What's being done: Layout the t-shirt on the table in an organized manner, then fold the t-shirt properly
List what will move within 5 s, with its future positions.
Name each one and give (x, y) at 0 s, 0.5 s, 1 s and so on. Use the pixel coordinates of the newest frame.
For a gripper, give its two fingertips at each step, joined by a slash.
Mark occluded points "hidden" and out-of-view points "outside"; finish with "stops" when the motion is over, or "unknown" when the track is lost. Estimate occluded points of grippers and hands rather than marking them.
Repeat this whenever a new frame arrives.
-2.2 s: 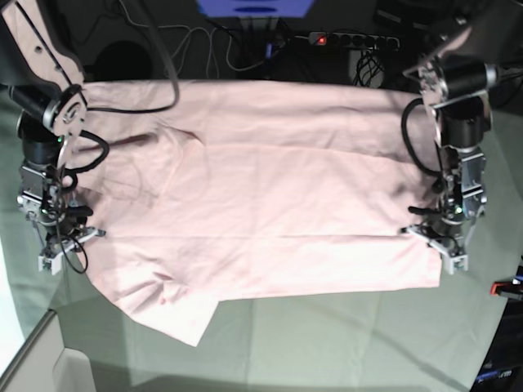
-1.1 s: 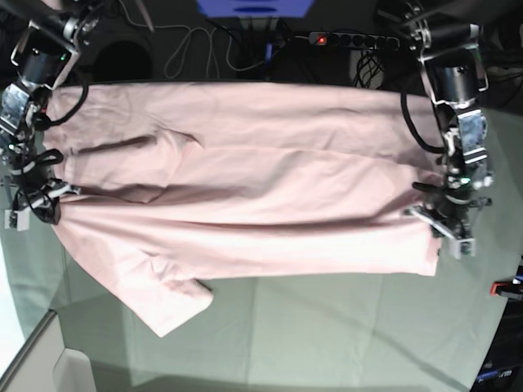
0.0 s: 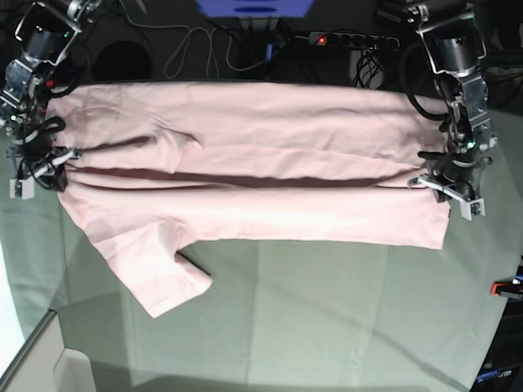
pink t-shirt: (243, 172) (243, 172) (243, 172) (243, 172) (243, 172) (243, 174) (246, 180) (249, 187) (251, 191) (250, 184) (246, 167)
robot's left gripper: (442, 196)/(439, 197) (479, 212)/(462, 221) (447, 247)/(429, 253) (448, 238)/(431, 245) (440, 239)/(439, 240) (441, 239)/(440, 239) (441, 239)/(440, 239) (448, 259)/(447, 260) (461, 295)/(460, 295) (469, 268)/(468, 269) (466, 229)/(465, 230)
robot's right gripper: (62, 186)/(60, 186) (47, 196)/(27, 193) (63, 222)/(44, 219) (64, 221)/(45, 218) (92, 234)/(73, 233) (96, 227)/(77, 225) (103, 223)/(102, 224) (75, 253)/(73, 253) (73, 282)/(72, 283) (71, 258)/(69, 258) (64, 205)/(62, 205)

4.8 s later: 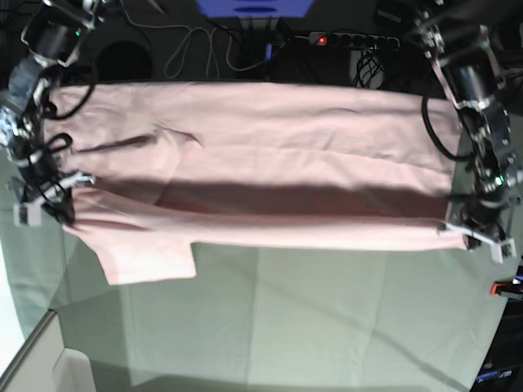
pink t-shirt: (248, 171) (244, 159) (243, 153) (243, 149) (243, 145) (243, 144) (243, 144) (243, 144) (243, 144) (244, 144) (247, 141)
robot's left gripper: (471, 244)/(470, 244) (462, 203)/(461, 203) (466, 180)/(464, 180) (457, 170)/(456, 170) (462, 155)/(461, 155) (458, 155)/(447, 158) (470, 147)/(455, 152) (470, 148)/(453, 152) (468, 146)/(444, 153) (470, 147)/(446, 154) (475, 155)/(451, 162)
robot's right gripper: (69, 219)/(68, 219) (61, 186)/(59, 186) (65, 161)/(63, 161) (66, 142)/(64, 142) (63, 132)/(61, 132) (69, 120)/(63, 121) (35, 141)/(15, 138) (86, 218)/(65, 219) (109, 211)/(88, 212) (91, 206)/(90, 206) (71, 181)/(70, 181)

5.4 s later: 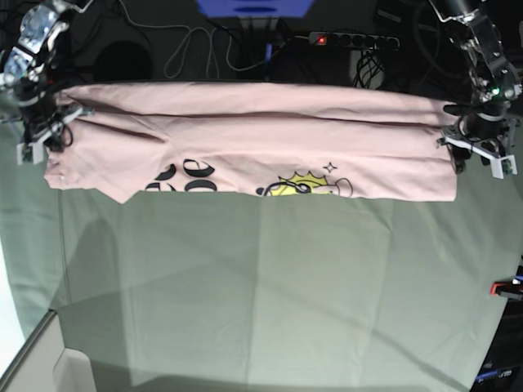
pink t-shirt: (250, 140) (250, 140) (250, 140) (250, 140) (250, 140) (250, 140) (250, 140) (251, 139) (246, 139) (228, 139) (210, 138)
robot's left gripper: (482, 162)/(458, 169) (498, 157)/(474, 166) (499, 158)/(469, 170) (496, 160)/(466, 174) (484, 144)/(455, 159) (470, 143)/(441, 158) (462, 145)/(437, 157) (449, 150)/(447, 151) (444, 176)/(440, 177) (297, 154)/(293, 152) (260, 157)/(256, 155)
robot's right gripper: (59, 148)/(58, 148) (53, 137)/(52, 137) (60, 130)/(49, 129) (47, 124)/(25, 120) (82, 137)/(59, 133) (90, 125)/(68, 121) stops

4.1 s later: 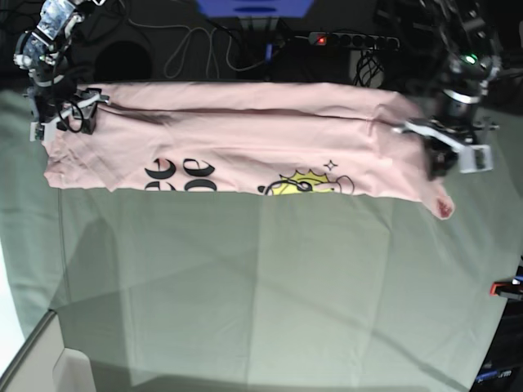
pink t-shirt: (244, 140) (225, 139) (206, 138) (193, 138) stops
robot's left gripper: (425, 176)/(422, 176) (282, 144)/(278, 142) (248, 159)/(244, 158) (221, 148)/(217, 146) (213, 144)/(208, 142) (208, 174)/(188, 163) (246, 132)/(240, 129) (233, 153)/(227, 149) (294, 171)/(287, 167) (348, 188)/(342, 186) (361, 193)/(355, 191)
robot's right gripper: (90, 125)/(68, 122) (90, 125)/(69, 122) (90, 125)/(68, 122) (90, 125)/(68, 122) (90, 126)/(69, 122) (90, 126)/(69, 122) (88, 130)/(65, 127) (63, 149)/(41, 144) (58, 141)/(34, 133) (75, 139)/(50, 133) (71, 138)/(69, 138)

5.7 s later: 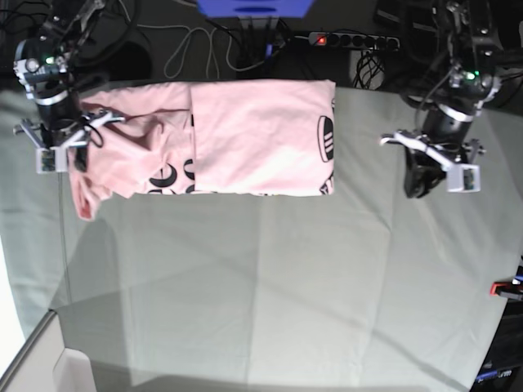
pink t-shirt: (203, 140) (243, 144) (255, 143) (259, 141) (262, 140) (265, 139) (266, 138) stops
robot's left gripper: (415, 193)/(409, 192) (485, 185)/(479, 186) (495, 173)/(489, 174) (494, 173)/(489, 174) (494, 173)/(489, 174) (495, 173)/(489, 174) (492, 165)/(487, 166) (492, 165)/(483, 168) (421, 144)/(399, 155) (330, 133)/(292, 136) (295, 138)/(287, 137)
robot's right gripper: (87, 167)/(84, 167) (203, 163)/(199, 165) (282, 150)/(279, 153) (313, 142)/(310, 145) (325, 138)/(319, 145) (312, 134)/(288, 161) (296, 97)/(274, 119) (272, 89)/(252, 112) (248, 117)/(224, 140) (234, 115)/(210, 137) (227, 119)/(202, 140)

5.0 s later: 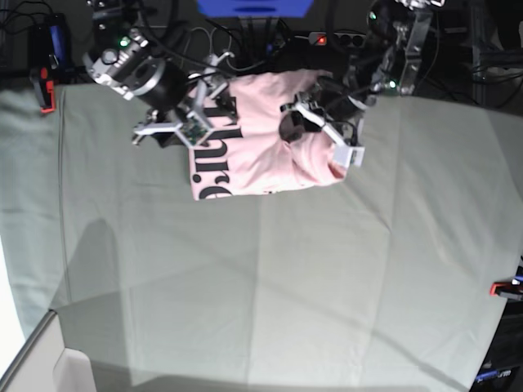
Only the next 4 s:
pink t-shirt: (265, 135) (245, 194) (223, 186) (201, 177) (203, 185) stops
robot's left gripper: (295, 138)/(287, 137) (274, 216)/(268, 209) (199, 201)/(199, 192) (202, 212)/(203, 189) (192, 257)/(198, 216) (368, 305)/(343, 283) (461, 86)/(461, 85) (379, 26)/(379, 26) (364, 39)/(364, 39)
robot's right gripper: (227, 119)/(202, 140) (117, 157)/(89, 167) (78, 144)/(50, 147) (75, 143)/(47, 146) (75, 142)/(47, 145) (64, 132)/(43, 134) (54, 62)/(53, 62) (160, 2)/(159, 2) outside

